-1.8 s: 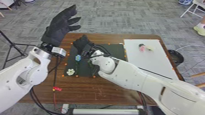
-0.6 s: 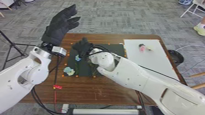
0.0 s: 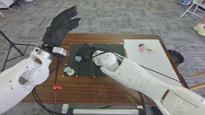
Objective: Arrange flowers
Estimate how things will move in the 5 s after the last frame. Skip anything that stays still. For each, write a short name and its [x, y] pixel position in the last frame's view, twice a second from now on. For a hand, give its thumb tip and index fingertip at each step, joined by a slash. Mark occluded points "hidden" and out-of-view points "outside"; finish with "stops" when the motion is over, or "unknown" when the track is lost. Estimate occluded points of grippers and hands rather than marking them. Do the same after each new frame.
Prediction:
bright blue flower head: [78, 58] [78, 59] hidden hidden hidden hidden hidden hidden hidden hidden [93, 59]
left hand: [78, 24]/[80, 18] [78, 24]/[80, 19] [77, 24]/[79, 19] [76, 25]/[77, 19] [74, 26]/[76, 20] [74, 27]/[76, 22] [75, 29]/[77, 23] [75, 29]/[76, 22] [76, 28]/[77, 21] [79, 25]/[80, 18] [81, 23]/[83, 16]
right hand: [81, 59]/[76, 54] [78, 62]/[73, 57] [80, 60]/[75, 55] [81, 59]/[76, 53] [83, 57]/[78, 51] [89, 58]/[85, 52] [91, 60]/[87, 54] [85, 61]/[81, 52] [79, 63]/[74, 52] [72, 68]/[67, 58] [67, 73]/[62, 63]

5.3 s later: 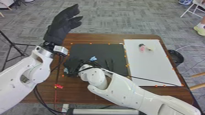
pale turquoise flower head: [68, 70] [68, 70] [68, 70] [68, 70] hidden hidden hidden hidden hidden [76, 59] [76, 59]
left hand: [81, 23]/[83, 17] [84, 24]/[86, 18] [85, 24]/[86, 19] [85, 24]/[86, 18] [85, 23]/[87, 17] [85, 22]/[87, 15] [87, 22]/[87, 14] [88, 22]/[87, 14] [84, 23]/[83, 15] [78, 24]/[78, 18] [70, 30]/[67, 25]
right hand: [68, 73]/[63, 64] [69, 71]/[66, 63] [68, 71]/[65, 63] [67, 71]/[63, 65] [69, 70]/[66, 63] [71, 68]/[68, 61] [72, 65]/[70, 57] [74, 62]/[72, 53] [76, 58]/[76, 48] [79, 54]/[80, 42] [118, 50]/[120, 37]

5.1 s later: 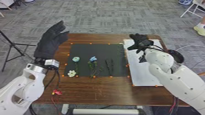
pink flower head: hidden hidden [142, 49] hidden hidden hidden hidden hidden [100, 60] stops
left hand: [69, 32]/[65, 27] [69, 38]/[67, 33] [69, 44]/[69, 38] [69, 43]/[69, 38] [70, 40]/[71, 35] [74, 35]/[74, 29] [77, 29]/[78, 22] [79, 25]/[80, 19] [78, 25]/[79, 18] [76, 28]/[77, 21] [74, 32]/[74, 26]
right hand: [128, 49]/[130, 35] [135, 50]/[138, 38] [142, 50]/[146, 41] [138, 50]/[139, 41] [130, 51]/[130, 43] [118, 55]/[117, 47] [106, 59]/[104, 50] [98, 60]/[97, 51] [98, 58]/[96, 48] [114, 56]/[114, 45] [141, 52]/[143, 42]

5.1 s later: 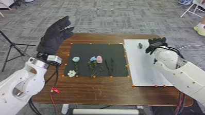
cream carnation head: [150, 50] hidden [134, 51] [110, 53] [110, 55] [111, 51] [112, 50] stops
left hand: [73, 33]/[74, 27] [74, 33]/[75, 27] [65, 43]/[66, 37] [68, 47]/[69, 42] stops
right hand: [146, 52]/[149, 41] [148, 54]/[148, 46] [133, 52]/[132, 44] [110, 54]/[108, 45] [110, 56]/[108, 48] [110, 54]/[109, 45] [120, 49]/[122, 39] [129, 49]/[131, 40] [135, 50]/[136, 42] [129, 56]/[127, 48] [122, 63]/[120, 55]

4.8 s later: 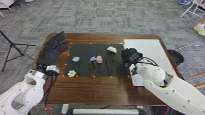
cream carnation head: [112, 50] [112, 50] [112, 50] [112, 50] [112, 50] [112, 50] [112, 50] [111, 51] [111, 52] stops
left hand: [68, 47]/[69, 41] [68, 47]/[69, 41] [68, 47]/[68, 41] [68, 47]/[68, 41] [68, 48]/[69, 42] [69, 47]/[70, 41] [69, 47]/[70, 41] [69, 46]/[70, 40] [69, 47]/[70, 41] [68, 48]/[69, 42] [68, 51]/[69, 46]
right hand: [124, 62]/[122, 54] [119, 64]/[118, 56] [116, 66]/[115, 58] [116, 65]/[117, 56] [111, 52]/[115, 41] [111, 49]/[111, 43] [113, 50]/[112, 44] [116, 50]/[114, 43] [121, 43]/[118, 35] [126, 35]/[123, 27] [145, 38]/[144, 31]

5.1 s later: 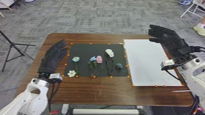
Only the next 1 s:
left hand: [68, 52]/[69, 48] [68, 59]/[68, 54] [68, 60]/[69, 54]
right hand: [149, 40]/[149, 33] [149, 51]/[150, 44] [146, 55]/[147, 48]

